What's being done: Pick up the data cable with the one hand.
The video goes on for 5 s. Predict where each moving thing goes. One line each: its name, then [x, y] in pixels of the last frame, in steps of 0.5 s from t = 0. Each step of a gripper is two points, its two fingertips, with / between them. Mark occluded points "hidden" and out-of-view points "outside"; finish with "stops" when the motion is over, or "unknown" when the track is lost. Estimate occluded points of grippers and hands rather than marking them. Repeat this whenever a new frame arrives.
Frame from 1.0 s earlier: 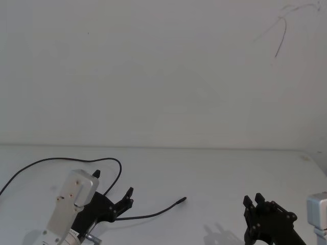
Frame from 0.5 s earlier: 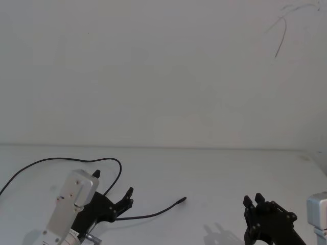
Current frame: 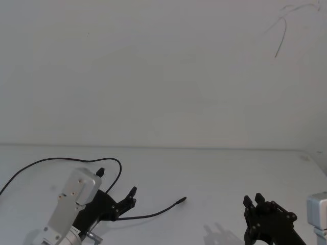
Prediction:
black data cable: [93, 185] [93, 185] [93, 185] [93, 185] [93, 185] [94, 185] [91, 184] [92, 184] [99, 187] [108, 190] [102, 193]
left gripper: [103, 168]/[135, 187] [116, 171]/[144, 197] [124, 185]/[144, 216] [128, 192]/[144, 221] [132, 197]/[145, 223] [136, 204]/[144, 221] [138, 209]/[141, 217] [141, 211]/[143, 217] [148, 212]/[150, 218] [156, 213]/[157, 220] [145, 218]/[146, 225]

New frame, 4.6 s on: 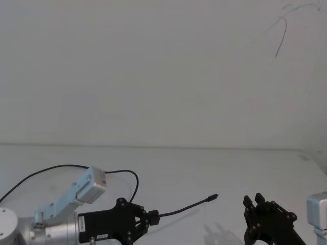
black data cable: [110, 190] [100, 193] [90, 196] [89, 197] [92, 198] [97, 200] [100, 200] [100, 204] stops
left gripper: [158, 213]/[159, 220] [142, 220]/[143, 226] [125, 226]/[127, 233] [122, 230]/[124, 237] [126, 230]/[128, 237] [134, 229]/[136, 236] [134, 227]/[136, 234] [132, 230]/[133, 238] [131, 232]/[132, 240] stops
right gripper: [246, 197]/[258, 194] [244, 194]/[256, 192] [243, 192]/[254, 190] [227, 175]/[238, 172] [219, 165]/[229, 162] [215, 160]/[226, 157] [213, 158]/[224, 155] [211, 155]/[222, 152] [211, 154]/[222, 152] [211, 160]/[221, 157] [213, 163]/[223, 159]

